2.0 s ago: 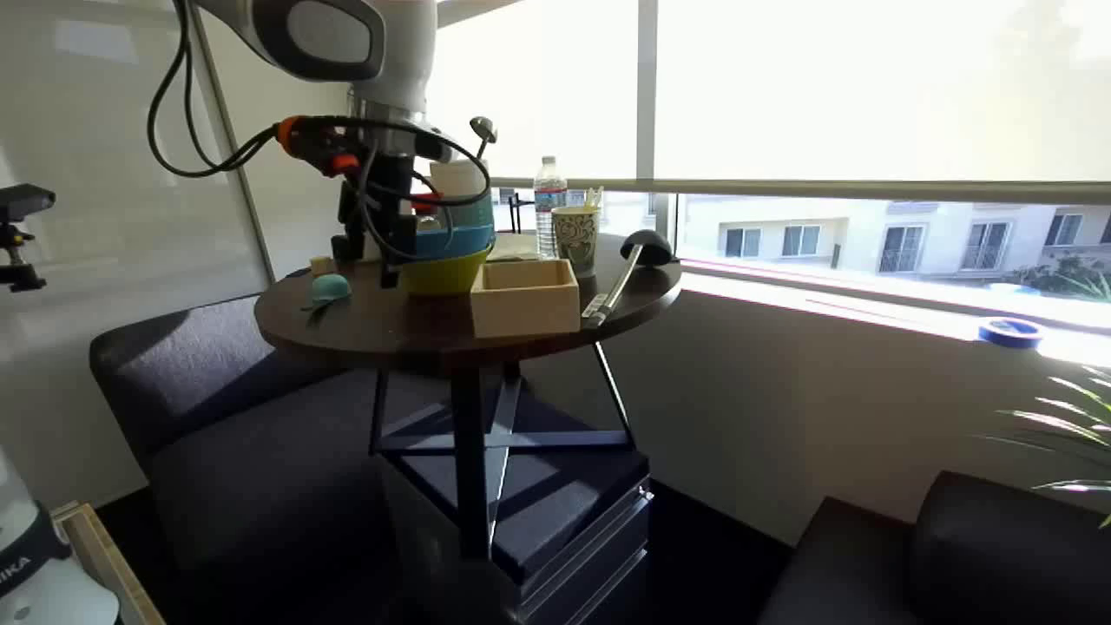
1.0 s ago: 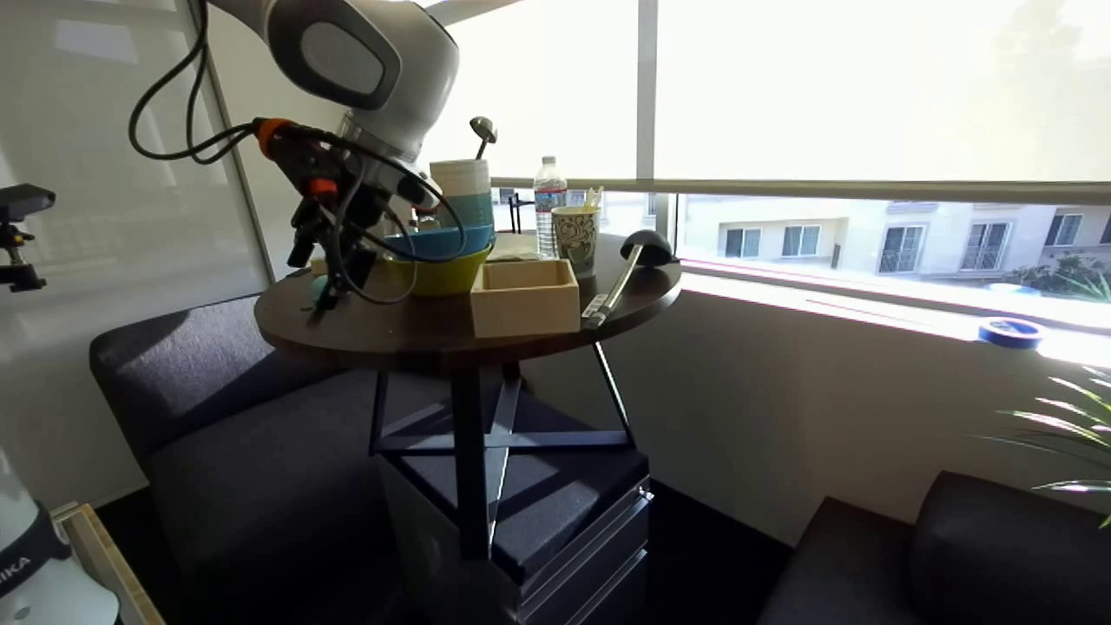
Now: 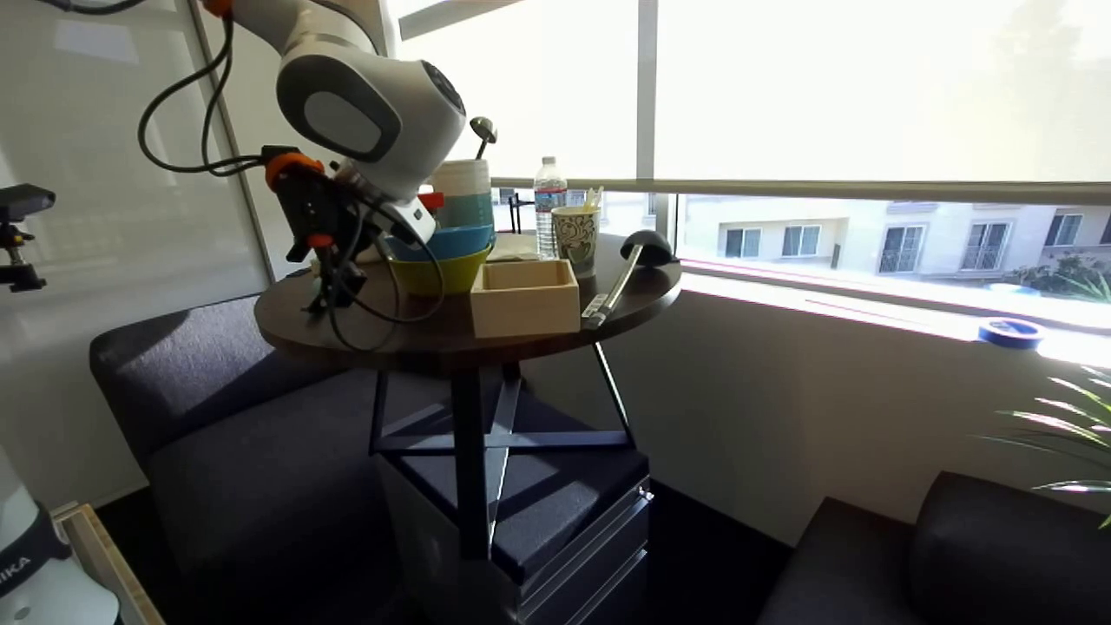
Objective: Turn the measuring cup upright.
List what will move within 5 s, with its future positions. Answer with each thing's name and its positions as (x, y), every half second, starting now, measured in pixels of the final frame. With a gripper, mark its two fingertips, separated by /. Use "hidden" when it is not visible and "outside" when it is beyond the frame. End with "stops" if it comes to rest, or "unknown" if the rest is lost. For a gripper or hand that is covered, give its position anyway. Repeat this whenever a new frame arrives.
gripper: (313, 312)/(294, 265) (309, 322)/(293, 275) (304, 321)/(290, 273) (297, 319)/(287, 282) (290, 319)/(284, 291) (286, 312)/(283, 298) (292, 320)/(284, 279) (295, 319)/(287, 269) (305, 314)/(300, 265) (305, 309)/(302, 285) (303, 301)/(303, 295)

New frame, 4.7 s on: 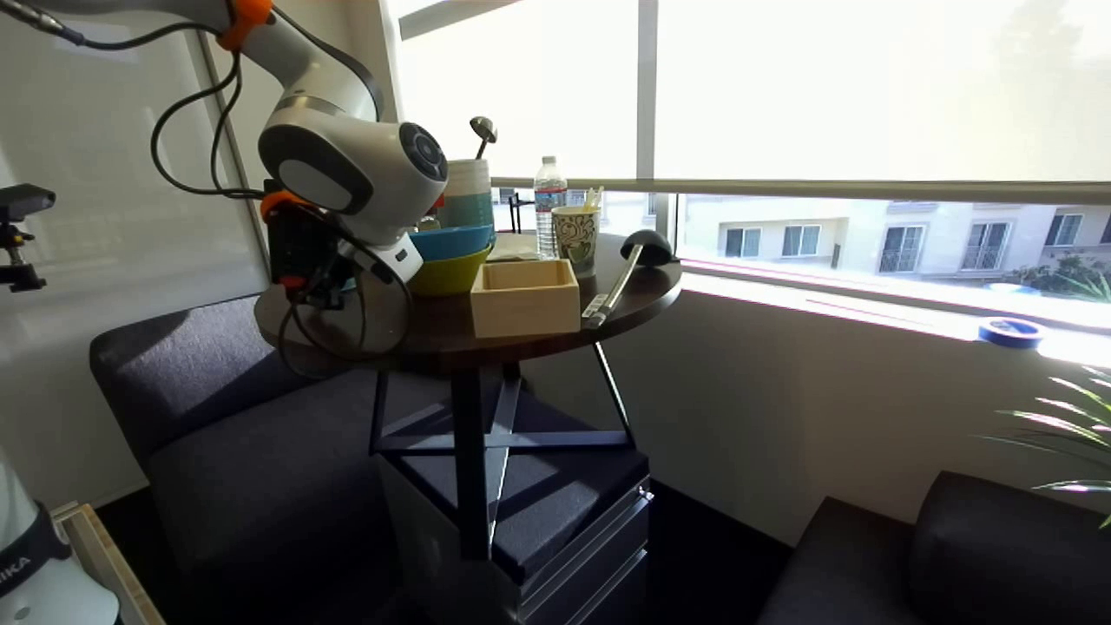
gripper: (303, 305)/(302, 293) (304, 299)/(303, 293) (303, 280)/(301, 274) (289, 260)/(286, 255) (304, 258)/(293, 251) (325, 279)/(299, 255) (298, 309)/(276, 274) (262, 323)/(248, 287) (258, 316)/(246, 280) (270, 315)/(261, 291) (274, 315)/(268, 301)

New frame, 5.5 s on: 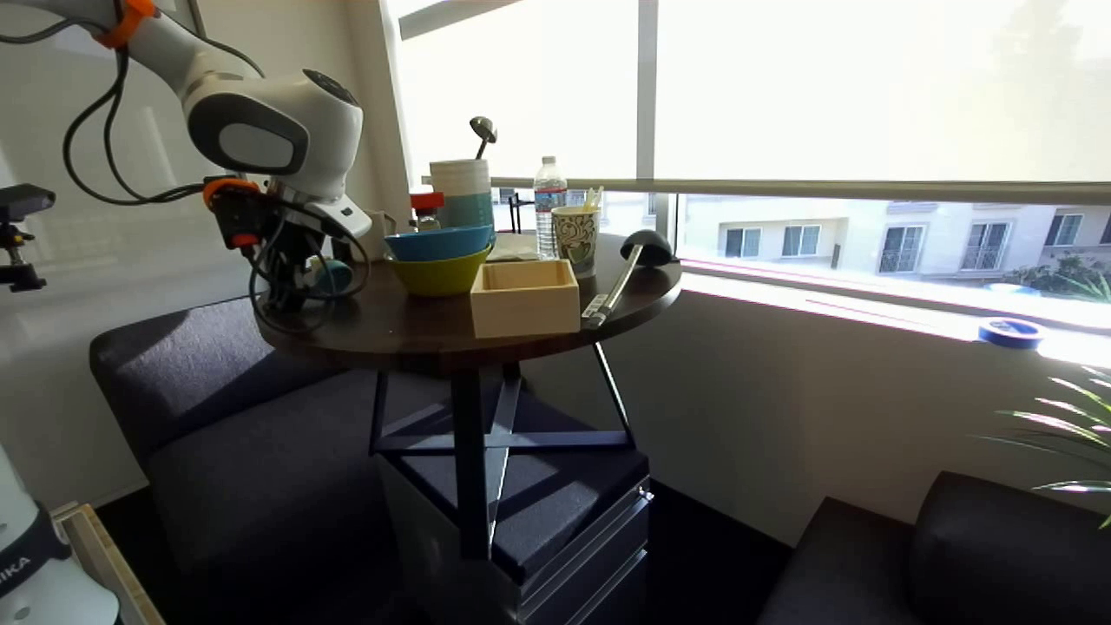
teal measuring cup: (325, 283) (332, 278) (339, 264) (342, 262) (344, 272) (345, 284) (348, 291) (352, 294) stops
gripper: (276, 313)/(275, 308) (285, 311)/(283, 307) (309, 298)/(306, 296) (326, 297)/(322, 297) (334, 304)/(329, 306) (335, 314)/(331, 317) (345, 312)/(341, 316) (351, 311)/(346, 316) (356, 310)/(353, 314) (366, 297)/(349, 319) (370, 275)/(341, 304)

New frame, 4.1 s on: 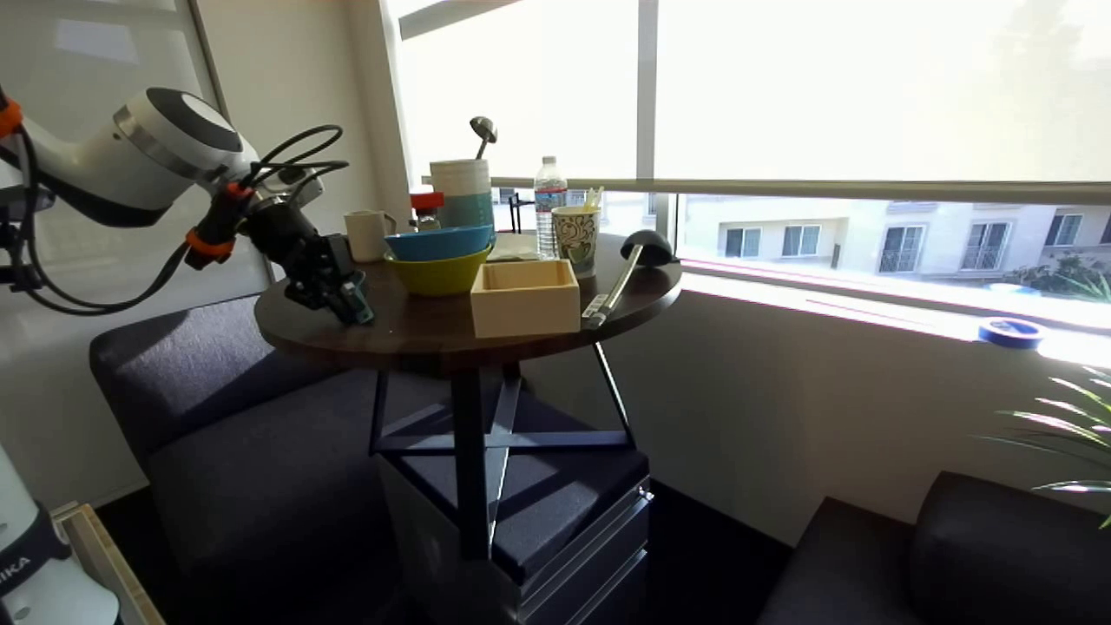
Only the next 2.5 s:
gripper: (359, 308)/(352, 317) (369, 291)/(347, 317) (367, 271)/(337, 297) (343, 257)/(309, 268) (324, 251)/(288, 241) (322, 222)/(285, 209)

